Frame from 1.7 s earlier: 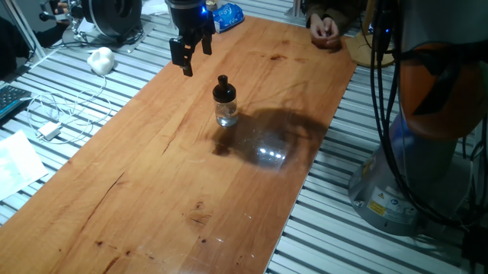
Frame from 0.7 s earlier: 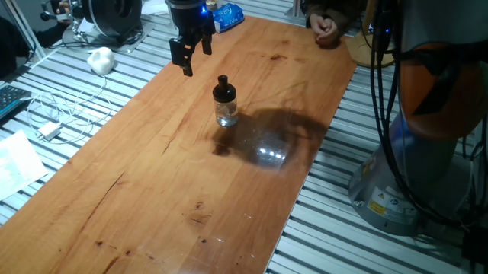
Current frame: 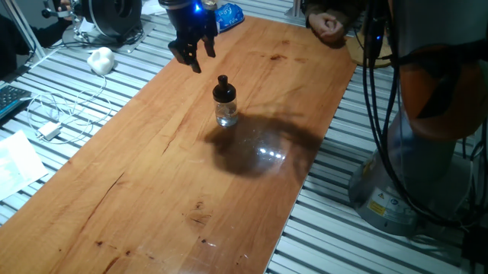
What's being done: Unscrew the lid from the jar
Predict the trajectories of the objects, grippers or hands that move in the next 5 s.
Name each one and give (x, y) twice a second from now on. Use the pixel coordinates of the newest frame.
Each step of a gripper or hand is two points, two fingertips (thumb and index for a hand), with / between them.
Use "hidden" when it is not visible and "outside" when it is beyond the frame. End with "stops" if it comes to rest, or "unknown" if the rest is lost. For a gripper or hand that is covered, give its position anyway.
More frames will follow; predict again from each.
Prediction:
gripper: (198, 70)/(211, 57) (202, 68)/(207, 65) (205, 67)/(205, 67) (206, 67)/(206, 67) (208, 66)/(208, 66) (208, 63)/(208, 63) (207, 61)/(207, 61) (209, 60)/(209, 60) (210, 61)/(210, 61) (209, 61)/(210, 61) (199, 60)/(212, 57)

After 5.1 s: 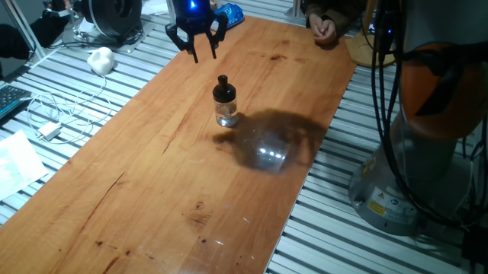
hand on the right: (324, 29)/(319, 38) (324, 29)/(319, 38) (324, 29)/(319, 38) (324, 29)/(319, 38) (324, 29)/(319, 38) (324, 29)/(319, 39) (324, 30)/(320, 39) (325, 29)/(321, 38) (326, 29)/(323, 38) (328, 28)/(328, 36) (329, 27)/(331, 34)
gripper: (198, 58)/(214, 55) (194, 57)/(223, 50) (190, 56)/(225, 47) (190, 56)/(225, 47) (192, 61)/(226, 52) (194, 67)/(226, 59) (193, 67)/(226, 59) (193, 67)/(226, 59) (197, 73)/(229, 65) (199, 77)/(230, 70) (202, 79)/(234, 72)

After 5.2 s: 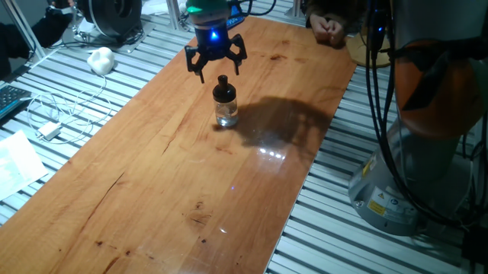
hand on the left: (326, 27)/(325, 35) (326, 30)/(326, 39) (326, 30)/(325, 38) (326, 30)/(324, 38) (326, 30)/(324, 38) (326, 30)/(324, 38) (326, 30)/(324, 38) (326, 29)/(324, 36) (327, 24)/(327, 31) (329, 19)/(330, 26) (327, 19)/(326, 26)
hand on the right: (329, 27)/(331, 34) (329, 30)/(330, 38) (329, 30)/(329, 38) (329, 30)/(329, 38) (329, 30)/(329, 38) (329, 30)/(329, 38) (329, 30)/(328, 38) (328, 29)/(326, 37) (327, 24)/(322, 32) (325, 19)/(318, 27) (325, 19)/(318, 26)
gripper: (204, 80)/(236, 73) (205, 83)/(236, 77) (204, 83)/(236, 76) (204, 83)/(236, 76) (205, 84)/(236, 75) (206, 84)/(237, 76) (206, 88)/(236, 81) (207, 91)/(237, 85) (207, 92)/(237, 86) (210, 94)/(236, 89) (211, 95)/(235, 91)

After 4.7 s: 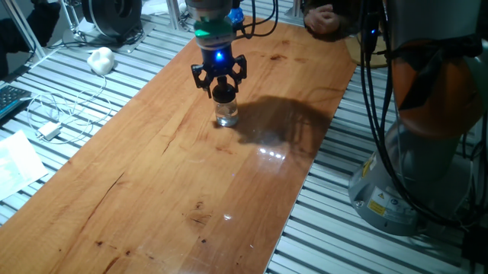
hand on the left: (329, 18)/(331, 24) (325, 21)/(323, 28) (321, 24)/(315, 33) (292, 60)/(288, 73) (259, 90)/(251, 93) (237, 110)/(222, 105) (234, 116)/(214, 110) stops
hand on the right: (324, 18)/(316, 25) (326, 20)/(319, 27) (327, 22)/(321, 30) (322, 23)/(317, 36) (316, 22)/(311, 36) (312, 24)/(307, 36) (313, 28)/(307, 37) stops

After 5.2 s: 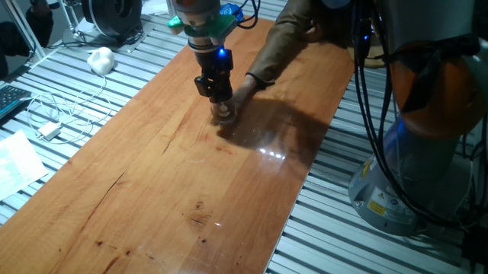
gripper: (214, 100)/(226, 86) (213, 100)/(227, 85) (210, 99)/(226, 79) (204, 91)/(224, 72) (203, 83)/(227, 67) (201, 81)/(229, 68) (200, 80)/(230, 70) (200, 81)/(231, 74) (202, 81)/(234, 77) (204, 81)/(235, 82) (206, 83)/(235, 86)

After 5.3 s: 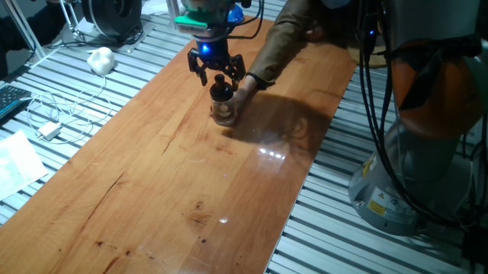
gripper: (206, 83)/(234, 89) (210, 87)/(230, 94) (212, 89)/(230, 94) (211, 90)/(231, 94) (210, 91)/(231, 93) (210, 92)/(231, 92) (209, 93)/(231, 90) (210, 94)/(231, 89) stops

